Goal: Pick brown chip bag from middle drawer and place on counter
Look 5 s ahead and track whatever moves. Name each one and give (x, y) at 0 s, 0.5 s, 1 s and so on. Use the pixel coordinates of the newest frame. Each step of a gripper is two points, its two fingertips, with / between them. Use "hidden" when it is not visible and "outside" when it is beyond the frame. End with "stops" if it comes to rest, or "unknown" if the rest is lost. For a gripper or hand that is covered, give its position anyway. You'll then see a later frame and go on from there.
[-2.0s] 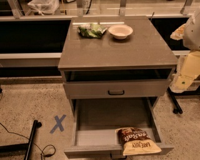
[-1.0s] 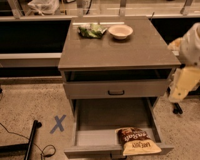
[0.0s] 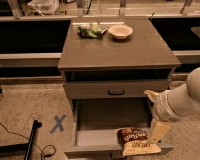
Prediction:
brown chip bag: (137, 141) (137, 141) (137, 141) (137, 141) (137, 141) (134, 137) (132, 134) (140, 114) (146, 98) (152, 83) (158, 68)
robot gripper with yellow fingers: (145, 92)/(150, 142) (145, 104)/(151, 151) (147, 115)/(153, 159) (144, 122)/(150, 159) (138, 131)/(142, 159) (137, 133)/(138, 146) (138, 128)/(138, 135) (147, 107)/(148, 112) (155, 88)/(155, 93) (162, 69)/(162, 74) (166, 50)/(166, 55)

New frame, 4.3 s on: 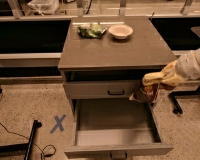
brown chip bag: (151, 88) (156, 73) (162, 58) (169, 37) (172, 23) (172, 21) (171, 17) (171, 12) (166, 12) (160, 17) (153, 23)
robot gripper with yellow fingers: (160, 75)/(160, 81) (165, 56)/(165, 62) (170, 37)/(169, 43) (178, 15)/(177, 20) (181, 2)/(180, 7) (180, 1)/(179, 5) outside outside outside outside outside

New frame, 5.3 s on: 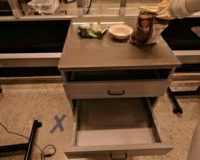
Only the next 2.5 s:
brown chip bag: (149, 26) (147, 28) (145, 31) (146, 35) (147, 40) (148, 42)
robot gripper with yellow fingers: (157, 10)/(156, 16) (156, 6)/(154, 31) (155, 2)/(152, 46) (169, 13)/(163, 44) (182, 23)/(173, 43) (191, 30)/(180, 42)

